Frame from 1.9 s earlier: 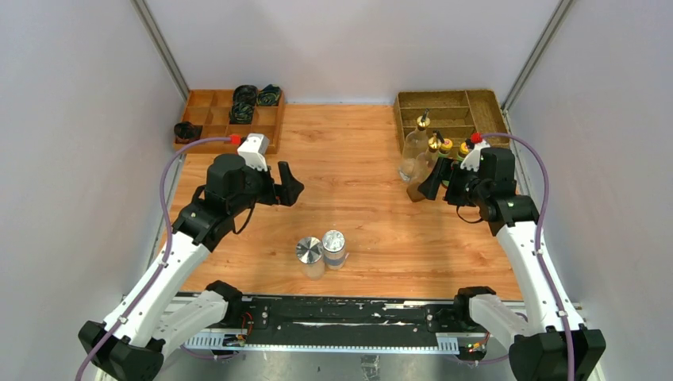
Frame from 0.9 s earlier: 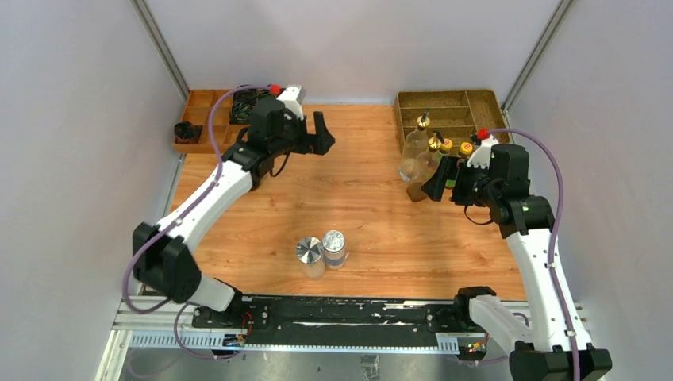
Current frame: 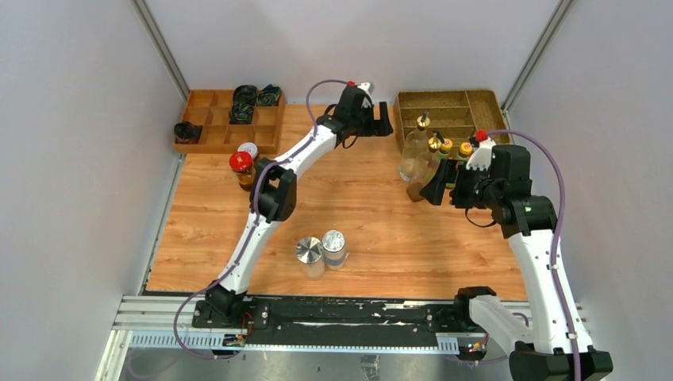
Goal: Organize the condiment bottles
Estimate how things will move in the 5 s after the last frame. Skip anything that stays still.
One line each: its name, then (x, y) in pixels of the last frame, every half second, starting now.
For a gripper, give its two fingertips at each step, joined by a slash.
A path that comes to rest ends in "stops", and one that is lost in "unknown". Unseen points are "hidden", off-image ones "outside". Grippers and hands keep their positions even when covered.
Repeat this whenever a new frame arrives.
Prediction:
glass bottle with brown liquid: (424, 170) (424, 170) (424, 170) (424, 170) (424, 170) (424, 170) (428, 174) (441, 193) (474, 213) (481, 218) (481, 219)
robot's left gripper: (370, 131)/(392, 131) (389, 134)/(409, 133) (347, 154)/(372, 155) (309, 177)/(337, 179) (301, 182)/(329, 185) (296, 192)/(324, 195) (295, 195)/(323, 199) (296, 199)/(323, 202) stops
robot's right gripper: (421, 192)/(449, 194) (420, 196)/(447, 197) (423, 174)/(451, 175) (414, 163)/(442, 157) (419, 154)/(446, 150) (422, 152)/(436, 150) (425, 153)/(436, 151) (439, 170)/(451, 169) (479, 186)/(492, 189) (479, 193)/(503, 203) (479, 205)/(507, 219)

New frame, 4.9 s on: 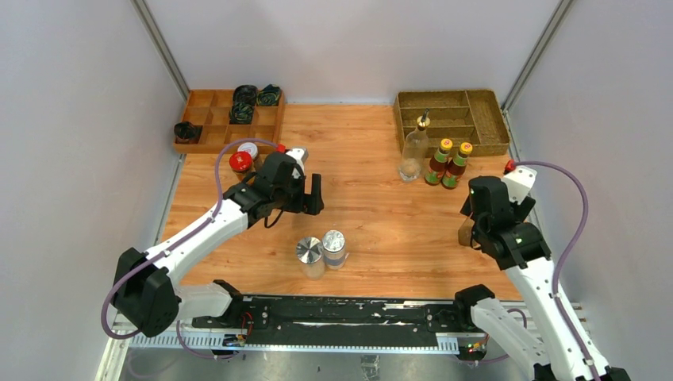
clear glass bottle with gold spout: (414, 150) (414, 150) (414, 150) (414, 150) (414, 151) (414, 161) (425, 198) (438, 221) (440, 228) (443, 231) (444, 233)
robot's left gripper: (296, 201)/(323, 205) (296, 203)/(323, 207) (302, 190)/(329, 193) (307, 187)/(333, 191) (307, 189)/(333, 193) (305, 187)/(332, 192) (308, 178)/(335, 181) (338, 145)/(366, 148) (378, 139)/(405, 141) (379, 145)/(405, 145) (388, 142)/(412, 140)
robot's right gripper: (478, 202)/(507, 216) (454, 217)/(479, 231) (412, 172)/(438, 177) (404, 140)/(430, 141) (412, 125)/(427, 127) (416, 133)/(428, 135) (427, 172)/(439, 173) (442, 190)/(454, 191) (442, 197)/(454, 199) (435, 197)/(462, 200) (438, 194)/(466, 196)

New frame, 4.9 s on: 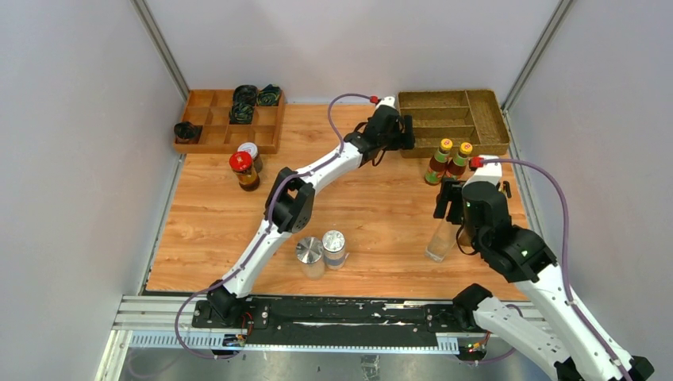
woven divided tray: (451, 122) (451, 122) (451, 122) (450, 123) (449, 124) (433, 130) (417, 135) (400, 142) (382, 154) (364, 167) (359, 177)
robot's left gripper: (388, 140)/(413, 139) (380, 138)/(402, 135) (382, 136)/(403, 133) (386, 140)/(406, 137) (379, 141)/(400, 138) (362, 143)/(381, 141) (357, 150)/(367, 149) (344, 158)/(346, 158) (317, 167)/(319, 167) (302, 186)/(304, 186) (299, 198)/(301, 198)
robot's right gripper: (439, 196)/(466, 198) (431, 193)/(458, 191) (431, 190)/(459, 188) (432, 190)/(459, 188) (432, 190)/(460, 188) (433, 190)/(461, 189) (435, 192)/(462, 191) (433, 193)/(458, 191) (434, 190)/(459, 188) (431, 186)/(456, 183) (429, 186)/(453, 182)

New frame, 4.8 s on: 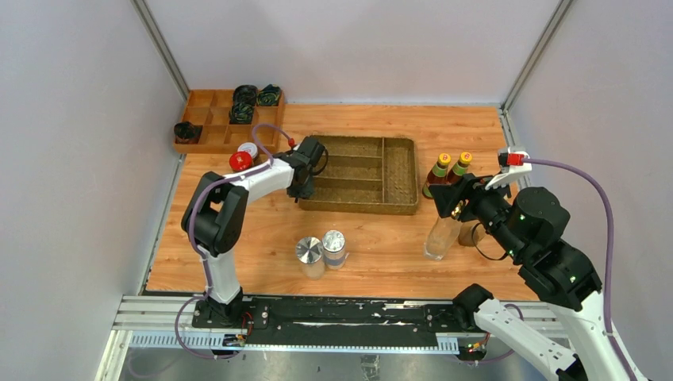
woven divided tray: (359, 175) (361, 182) (363, 188) stops
robot's left gripper: (300, 196)/(302, 196) (300, 202)/(302, 203) (302, 208)/(304, 208) (304, 213)/(307, 213) (306, 215)/(309, 215) (303, 211)/(318, 212) (296, 185)/(327, 186) (284, 172)/(316, 177) (277, 192)/(306, 200) (274, 208)/(302, 216) (276, 210)/(304, 217)
robot's right gripper: (429, 186)/(453, 182) (428, 186)/(452, 183) (428, 188)/(451, 184) (424, 191)/(447, 187) (427, 195)/(450, 190) (429, 196)/(452, 191) (425, 195)/(450, 187) (449, 208)/(482, 205) (449, 239)/(480, 237) (444, 218)/(475, 217) (438, 214)/(468, 216)

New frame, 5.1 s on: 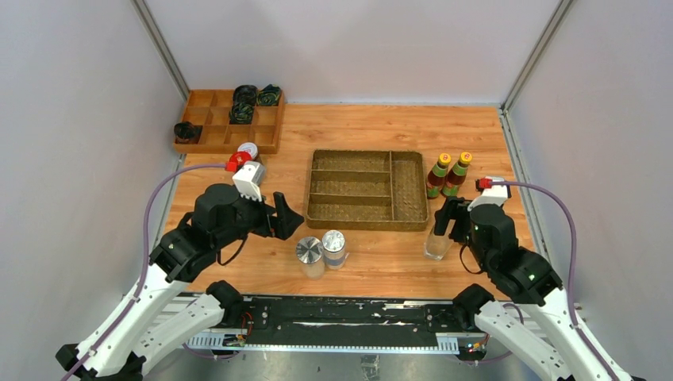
clear glass bottle with gold spout: (444, 233) (434, 233) (434, 208) (383, 162) (337, 130) hidden hidden hidden hidden (327, 144) (327, 144)
robot's left gripper: (276, 210)/(303, 217) (274, 211)/(301, 218) (271, 211)/(299, 218) (264, 217)/(293, 222) (259, 222)/(288, 227) stops
robot's right gripper: (437, 212)/(465, 214) (441, 208)/(453, 209) (440, 179)/(453, 179) (379, 128)/(391, 126) (328, 102)/(340, 99) (317, 109)/(328, 106) (320, 123)/(331, 121) (324, 125)/(335, 124) (324, 129)/(335, 127) (322, 129)/(333, 128) (312, 129)/(337, 126)

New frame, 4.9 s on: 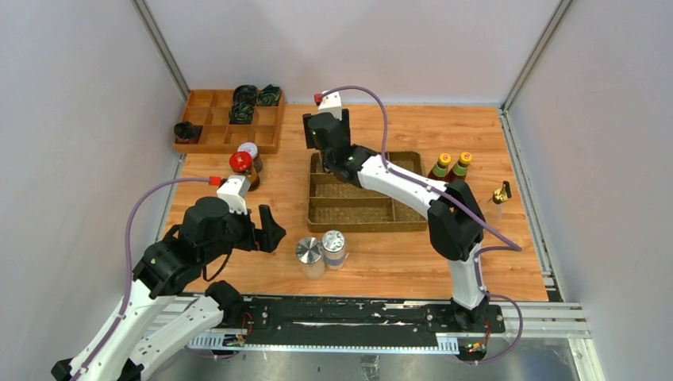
robot's left gripper: (255, 225)/(285, 230) (254, 225)/(285, 230) (254, 221)/(285, 226) (260, 210)/(291, 215) (263, 209)/(294, 215) (264, 213)/(293, 219) stops
robot's right gripper: (313, 129)/(336, 126) (311, 138)/(342, 132) (366, 169)/(400, 161) (433, 205)/(471, 209) (452, 214)/(489, 227) (447, 205)/(484, 217) (477, 201)/(514, 220) (483, 206)/(518, 223) (479, 198)/(512, 216) (483, 193)/(513, 212) (489, 193)/(513, 210)

